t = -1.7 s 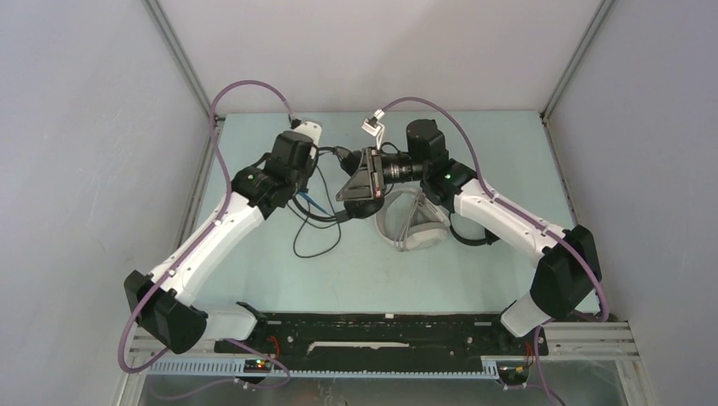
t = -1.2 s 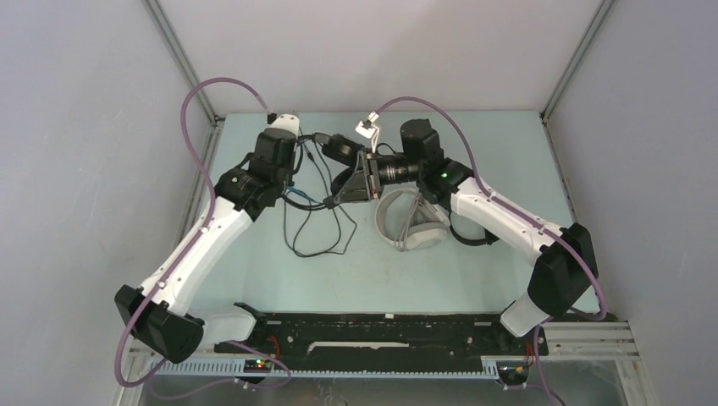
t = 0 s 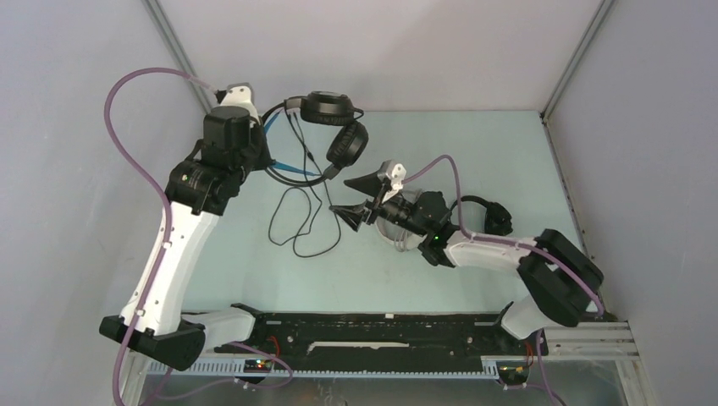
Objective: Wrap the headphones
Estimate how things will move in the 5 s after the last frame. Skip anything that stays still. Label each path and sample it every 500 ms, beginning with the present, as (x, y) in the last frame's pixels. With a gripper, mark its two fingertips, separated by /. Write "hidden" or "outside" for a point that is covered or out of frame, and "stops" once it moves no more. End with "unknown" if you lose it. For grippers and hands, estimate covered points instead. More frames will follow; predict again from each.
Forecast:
black and blue wired headphones: (317, 137) (319, 139) (313, 136) (307, 132) (304, 132) (313, 136) (324, 134) (321, 126) (321, 123) (316, 123) (305, 122)
robot's right gripper: (330, 205)/(343, 182) (303, 217)/(312, 192) (297, 218)/(303, 202) (299, 216)/(299, 216) (331, 204)/(331, 204) (342, 194)/(342, 194) (326, 189)/(328, 186) (305, 207)/(309, 200) (286, 214)/(292, 203) (283, 222)/(284, 221) (328, 201)/(328, 201)

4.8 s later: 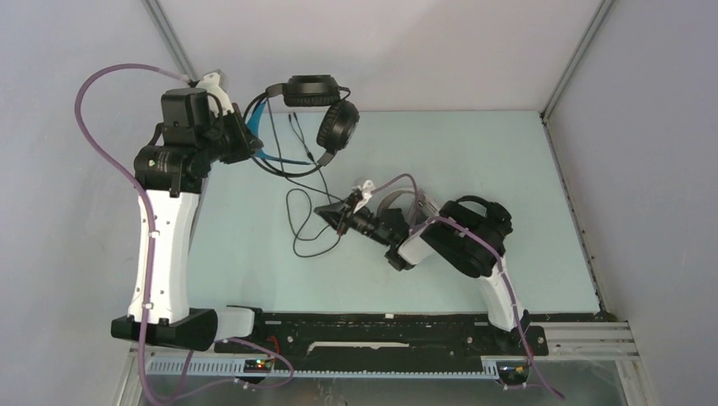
black and blue wired headphones: (306, 121) (302, 124) (315, 123) (346, 163) (353, 194) (347, 218) (340, 228) (344, 220) (349, 216) (351, 211) (348, 206)
robot's left gripper: (261, 143)/(261, 143) (256, 143)/(256, 143) (267, 141)/(267, 141) (303, 157)/(303, 157) (324, 169)/(324, 169) (329, 166)/(329, 166) (324, 178)/(324, 178) (325, 167)/(325, 167) (323, 165)/(323, 165) (321, 166)/(321, 166) (312, 167)/(312, 167)
robot's right gripper: (315, 208)/(315, 208) (332, 201)/(332, 201) (341, 189)/(341, 189) (352, 177)/(352, 177) (361, 194)/(361, 194) (375, 213)/(375, 213) (377, 219)/(377, 219) (370, 205)/(370, 205) (369, 198)/(369, 198) (367, 190)/(367, 190) (358, 177)/(358, 177)

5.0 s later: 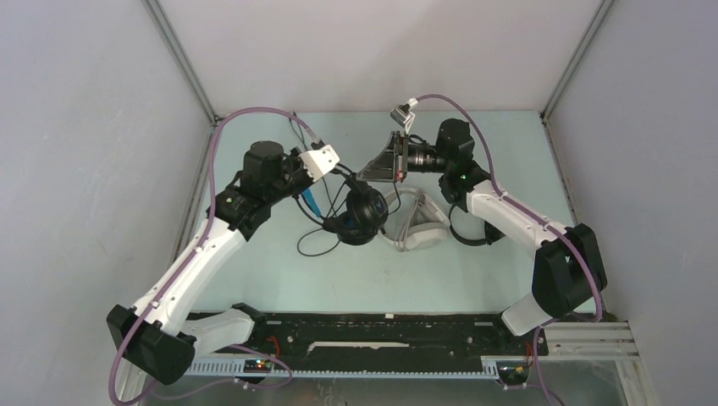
black and blue wired headphones: (348, 205) (345, 203) (343, 201) (337, 188) (328, 169) (322, 157) (323, 159) (322, 155) (319, 147) (314, 146) (312, 144)
robot's left gripper: (311, 168)/(311, 168) (311, 170)/(311, 170) (303, 170)/(303, 170) (294, 167)/(294, 167) (286, 163)/(286, 163) (281, 161)/(281, 161) (286, 163)/(286, 163) (286, 168)/(286, 168) (275, 159)/(275, 159) (266, 160)/(266, 160) (263, 159)/(263, 159)
robot's right gripper: (357, 175)/(357, 175) (351, 166)/(351, 166) (338, 176)/(339, 176) (326, 180)/(326, 180) (321, 178)/(321, 178) (314, 187)/(314, 187) (314, 192)/(314, 192) (323, 188)/(323, 188) (315, 183)/(315, 183) (311, 185)/(312, 183) (306, 186)/(310, 180)

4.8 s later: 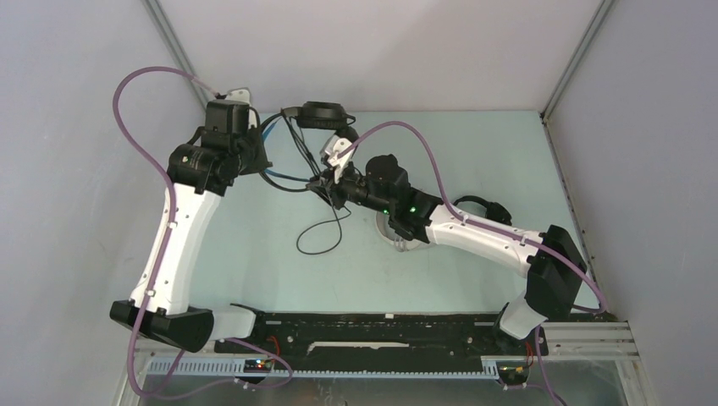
black and blue wired headphones: (312, 145) (313, 142) (312, 140) (311, 136) (310, 128) (313, 121) (312, 116) (317, 117) (334, 151) (341, 167) (347, 181)
robot's left gripper: (263, 159)/(263, 159) (263, 156)/(263, 156) (263, 155)/(263, 155) (261, 150)/(261, 150) (258, 139)/(258, 139) (262, 133)/(262, 133) (262, 131)/(262, 131) (261, 128)/(261, 128) (301, 149)/(301, 149) (303, 138)/(303, 138) (314, 152)/(314, 152)
robot's right gripper: (307, 185)/(310, 180) (307, 193)/(315, 180) (311, 190)/(319, 178) (313, 194)/(325, 179) (321, 204)/(333, 184) (327, 201)/(340, 179) (310, 215)/(317, 201) (334, 177)/(334, 177) (349, 162)/(349, 162) (366, 169)/(366, 169) (368, 190)/(368, 190)

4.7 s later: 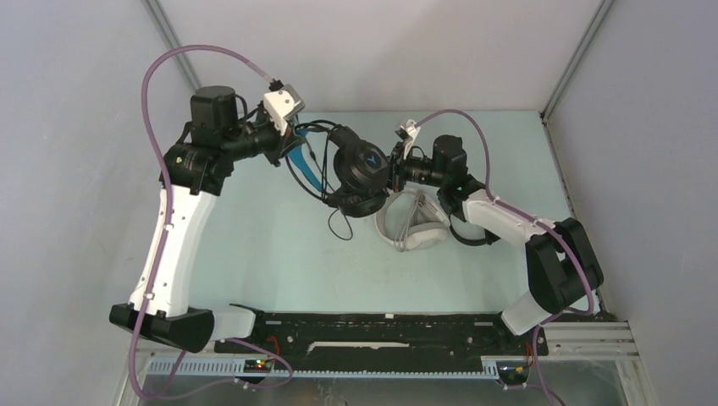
black and blue wired headphones: (342, 169) (352, 193) (351, 202) (348, 200) (350, 197) (350, 193) (346, 188) (340, 182) (331, 173) (324, 161) (319, 152)
robot's left gripper: (306, 139)/(306, 139) (320, 152)/(320, 152) (323, 149)/(323, 149) (321, 144)/(321, 144) (318, 148)/(318, 148) (312, 147)/(312, 147) (305, 151)/(305, 151) (297, 159)/(297, 159) (287, 166)/(287, 166) (278, 161)/(278, 161) (271, 160)/(271, 160)
robot's right gripper: (366, 174)/(366, 174) (376, 198)/(376, 198) (384, 190)/(384, 190) (379, 173)/(379, 173) (368, 159)/(368, 159) (353, 155)/(353, 155) (342, 157)/(341, 158) (329, 164)/(329, 164) (318, 184)/(318, 184) (315, 189)/(316, 188) (309, 195)/(310, 193)

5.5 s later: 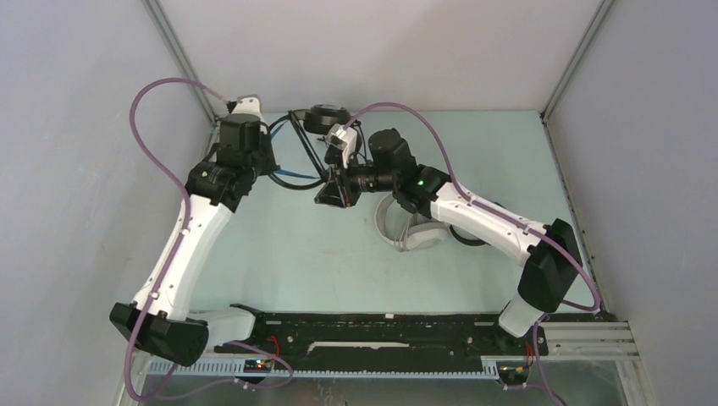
black and blue wired headphones: (315, 145) (309, 129) (307, 120) (315, 124) (316, 119) (313, 110) (310, 105) (305, 114) (315, 135) (337, 170) (346, 204)
robot's left gripper: (268, 156)/(268, 156) (268, 146)/(268, 146) (263, 137)/(263, 137) (275, 147)/(275, 147) (279, 141)/(279, 141) (277, 133)/(277, 133) (276, 133)/(276, 133) (257, 136)/(257, 136) (270, 141)/(270, 141) (298, 161)/(298, 161) (312, 166)/(312, 166)
robot's right gripper: (315, 200)/(317, 198) (317, 210)/(318, 207) (323, 219)/(323, 219) (337, 210)/(337, 210) (339, 217)/(339, 216) (336, 213)/(336, 211) (329, 217)/(329, 217) (354, 184)/(354, 184) (361, 168)/(361, 168) (369, 163)/(369, 163) (374, 178)/(374, 178)

